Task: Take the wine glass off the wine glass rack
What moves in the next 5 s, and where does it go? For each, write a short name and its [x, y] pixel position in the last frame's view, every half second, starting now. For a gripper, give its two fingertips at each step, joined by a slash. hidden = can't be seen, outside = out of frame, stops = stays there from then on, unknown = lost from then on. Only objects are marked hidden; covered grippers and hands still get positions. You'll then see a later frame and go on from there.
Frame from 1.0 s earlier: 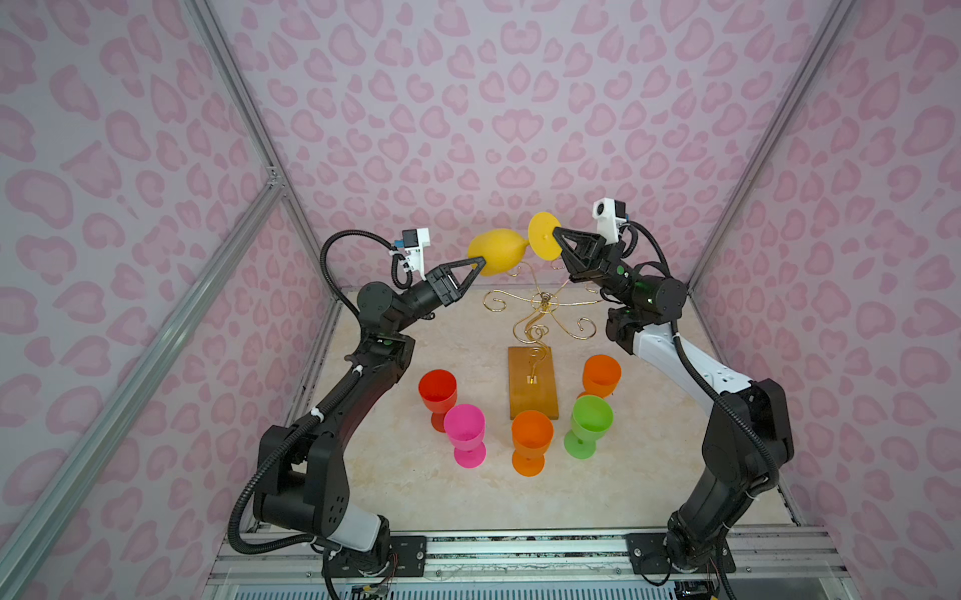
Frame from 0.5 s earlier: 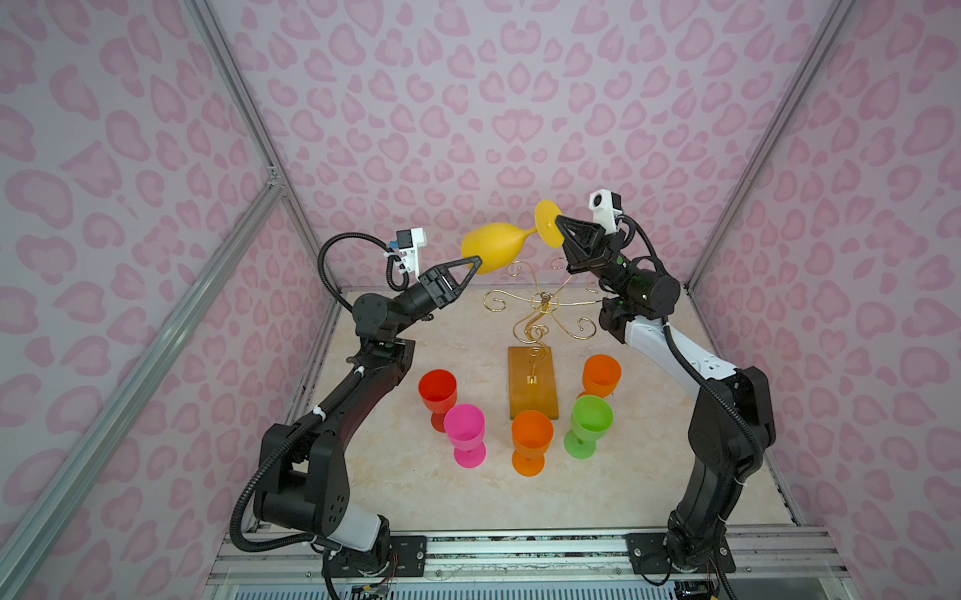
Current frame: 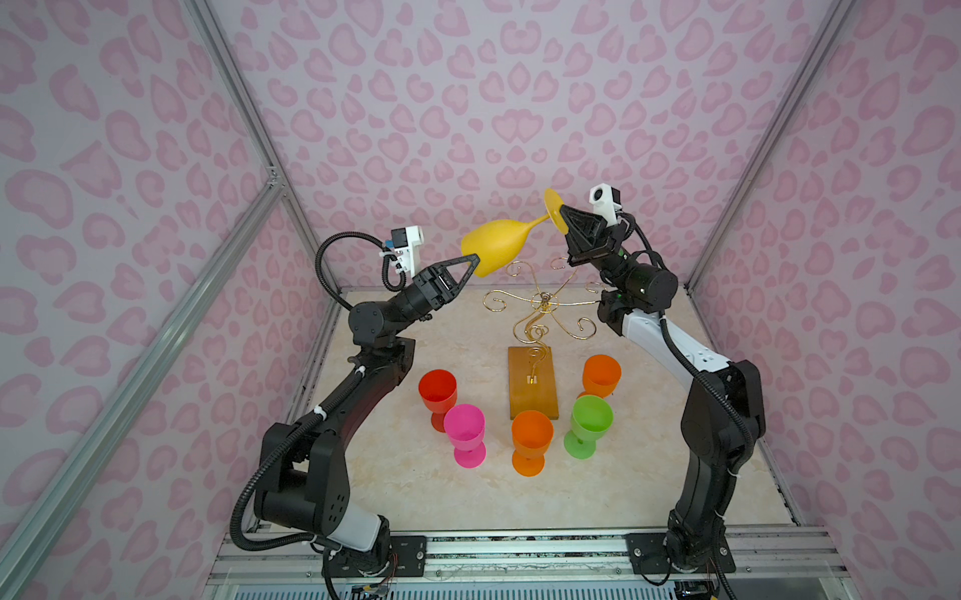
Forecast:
yellow wine glass: [508, 240] [506, 242] [505, 243] [495, 243] [445, 237] [410, 289] [423, 333] [431, 347] [434, 353] stops
robot's left gripper: [480, 258]/[479, 259] [479, 260]/[479, 260] [479, 261]/[478, 262] [472, 260]/[471, 260] [439, 241]/[440, 241] [418, 294]/[420, 294] [438, 329]/[439, 329] [445, 344]/[446, 344] [448, 351]/[449, 351] [448, 353]/[451, 353] [444, 346]/[458, 347]
robot's right gripper: [560, 210]/[559, 210] [561, 209]/[557, 210] [586, 211]/[575, 216] [615, 216]/[605, 220] [634, 246]/[638, 249] [639, 288]/[647, 291] [630, 300]/[639, 304] [625, 309]/[633, 313] stops

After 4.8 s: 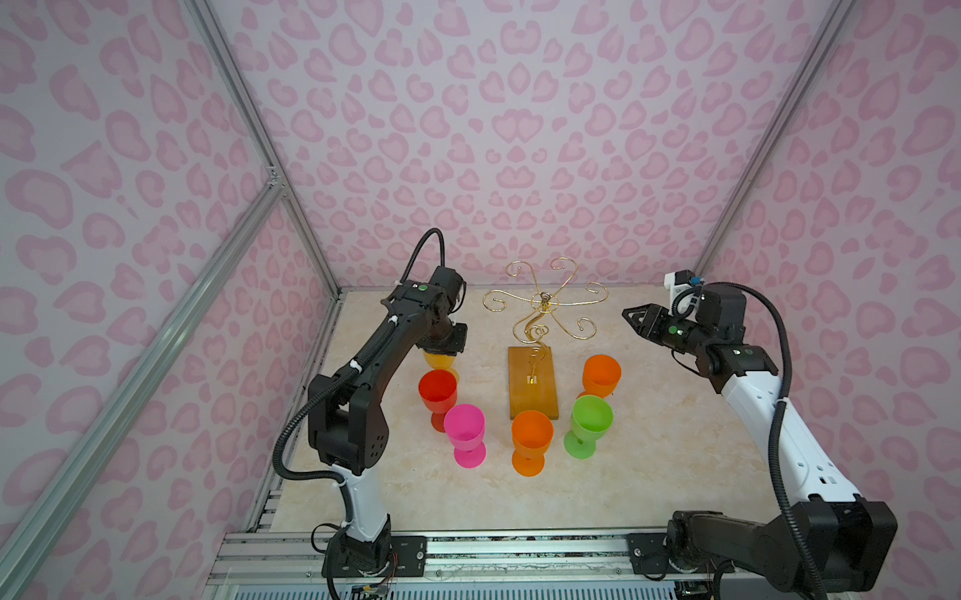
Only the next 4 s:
robot's left gripper: [447, 351]/[455, 352] [435, 333]/[455, 335] [339, 335]/[375, 327] [330, 362]/[366, 348] [353, 374]/[387, 365] stops
robot's right gripper: [624, 312]/[632, 316] [625, 312]/[633, 316] [641, 314]/[651, 318] [652, 328]/[667, 333] [655, 352]/[672, 357] [647, 368]/[664, 371] [654, 366]/[673, 370] [643, 362]/[682, 370] [643, 361]/[682, 370]

